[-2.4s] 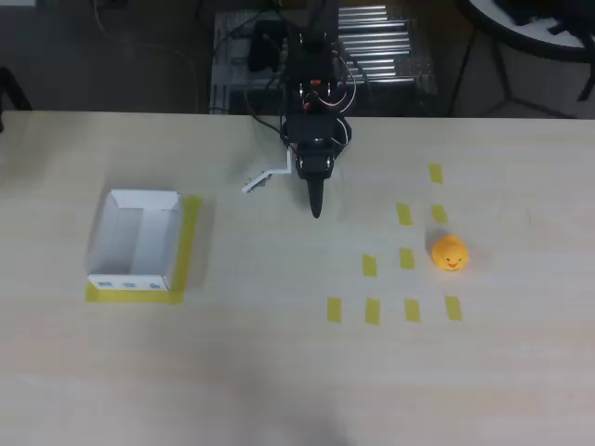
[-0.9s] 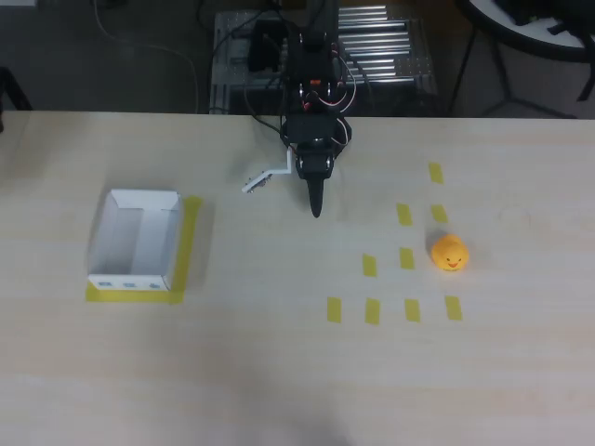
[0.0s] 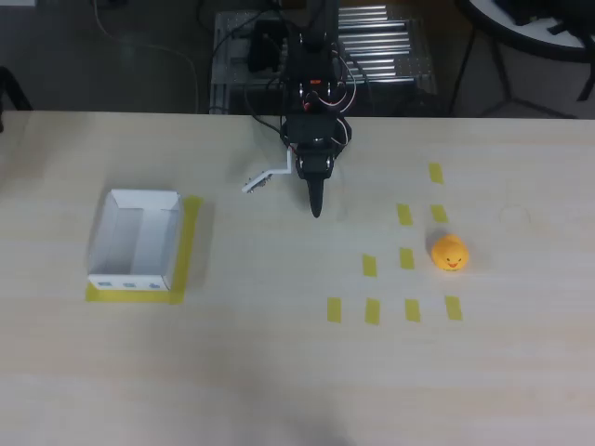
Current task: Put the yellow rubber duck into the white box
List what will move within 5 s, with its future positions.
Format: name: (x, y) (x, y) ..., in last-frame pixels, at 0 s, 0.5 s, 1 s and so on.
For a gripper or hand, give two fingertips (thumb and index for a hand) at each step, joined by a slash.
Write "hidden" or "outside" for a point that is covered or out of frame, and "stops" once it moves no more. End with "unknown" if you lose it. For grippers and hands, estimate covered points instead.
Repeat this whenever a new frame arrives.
yellow rubber duck: (450, 253) (450, 253) (450, 253) (450, 253) (450, 253) (450, 253) (450, 253) hidden hidden hidden (391, 231)
human hand: outside outside outside outside outside (9, 199)/(24, 213) (13, 206)/(30, 219) (16, 215)/(33, 227) (17, 222)/(31, 235) (19, 229)/(30, 241) outside
gripper: (318, 216)/(317, 217) (318, 214)/(318, 214) (331, 177)/(332, 179) (378, 178)/(433, 199) (403, 194)/(470, 223) (416, 223)/(481, 257) (416, 227)/(476, 262) (415, 234)/(471, 269) (429, 247)/(479, 279) (433, 252)/(445, 260) (408, 245)/(416, 252)

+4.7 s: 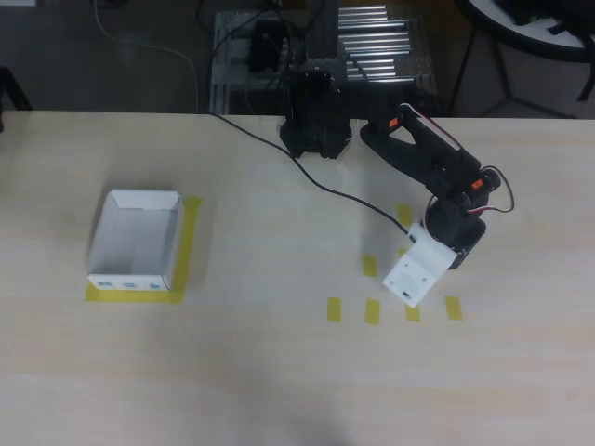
yellow rubber duck: hidden (315, 195) (220, 174) (186, 198) (152, 223) (142, 240) stops
gripper: (434, 255)/(444, 263) (317, 203)/(318, 206) (141, 175)/(131, 177) (101, 213)/(91, 218) (122, 232)/(115, 238) (139, 235)/(129, 248) (145, 235)/(128, 258) (152, 201)/(151, 202) (261, 145)/(261, 145) (326, 200)/(326, 200) (323, 221)/(323, 221)

